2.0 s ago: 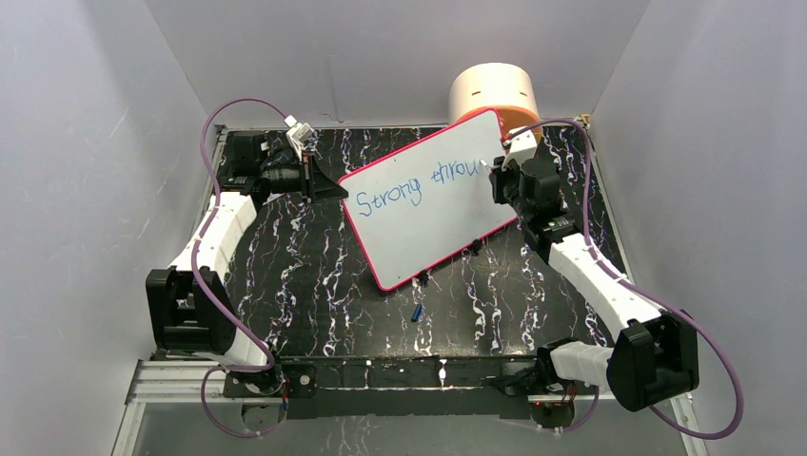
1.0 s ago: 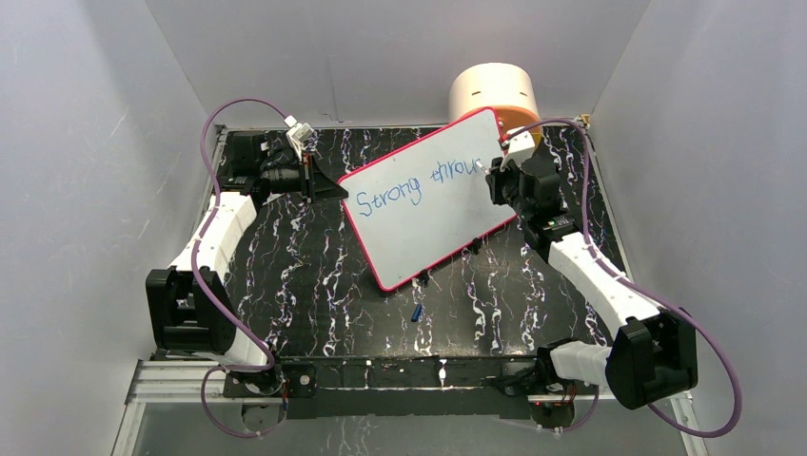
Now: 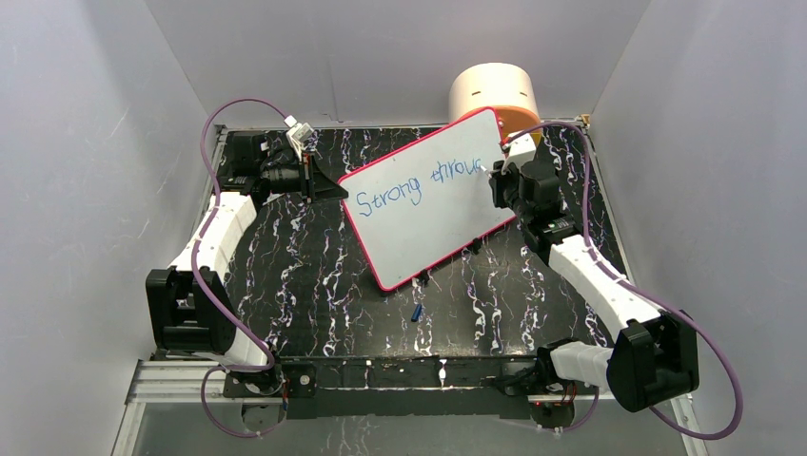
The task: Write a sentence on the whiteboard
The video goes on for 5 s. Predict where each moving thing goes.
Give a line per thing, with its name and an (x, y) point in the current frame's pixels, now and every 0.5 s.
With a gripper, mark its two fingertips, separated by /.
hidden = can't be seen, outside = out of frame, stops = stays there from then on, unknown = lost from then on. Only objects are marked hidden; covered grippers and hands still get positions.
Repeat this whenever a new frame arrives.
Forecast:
white marker pen: (493, 178) (494, 174) (494, 172) (494, 176) (494, 178) (494, 174) (493, 169) (493, 162) (493, 160) (494, 161) (495, 166)
robot's right gripper: (492, 178)/(496, 178) (493, 175)/(496, 174) (492, 173)/(496, 172) (492, 177)/(495, 176) (492, 185)/(495, 184) (489, 192)/(492, 191) (489, 184)/(493, 183) (492, 159)/(496, 158) stops

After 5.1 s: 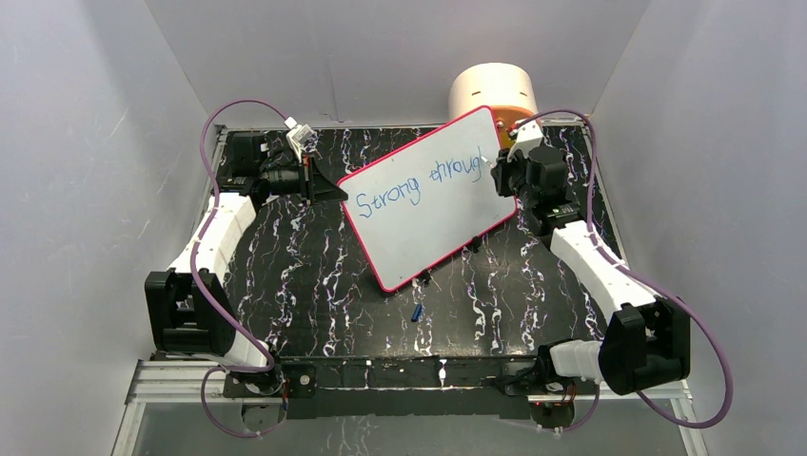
white marker pen: (496, 168) (496, 174) (496, 179) (496, 174) (497, 173) (498, 173) (500, 174) (501, 173) (502, 172) (496, 178) (488, 186)
robot's left gripper: (347, 195)/(348, 195) (347, 195)/(348, 195) (347, 195)/(348, 195) (347, 195)/(348, 195) (347, 195)/(348, 195) (347, 195)/(348, 195) (347, 195)/(348, 195) (347, 195)/(348, 195) (344, 192)/(346, 193) (334, 183)/(343, 184) (343, 198)/(350, 197)
robot's right gripper: (493, 169)/(497, 168) (494, 175)/(497, 174) (494, 179)/(498, 178) (494, 175)/(497, 174) (493, 168)/(497, 167) (496, 166)/(500, 165) (497, 168)/(501, 168) (499, 176)/(503, 175) (503, 169)/(506, 168) (497, 177)/(500, 176) (487, 186)/(490, 185)

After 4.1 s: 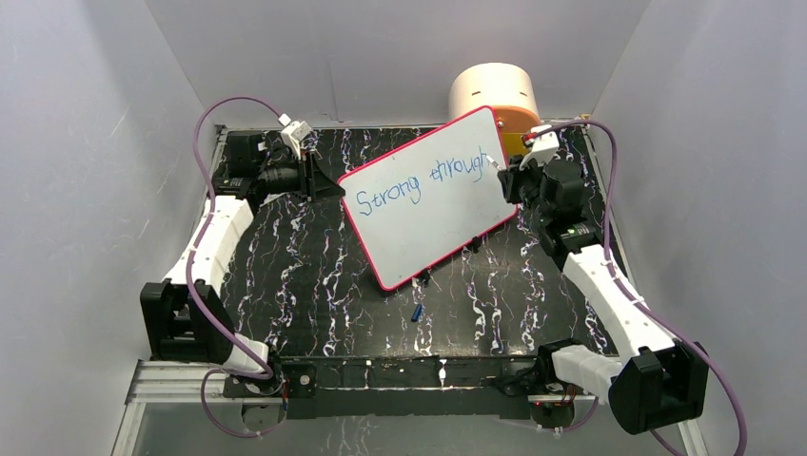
white marker pen: (502, 171) (494, 180) (486, 188) (467, 200) (446, 213) (440, 225) (439, 232) (439, 238) (438, 237) (438, 237) (431, 237)
robot's right gripper: (501, 171)/(504, 170) (496, 177)/(499, 176) (486, 188)/(489, 187) (462, 200)/(465, 198) (445, 212)/(448, 210) (440, 224)/(443, 223) (437, 232)/(440, 230) stops

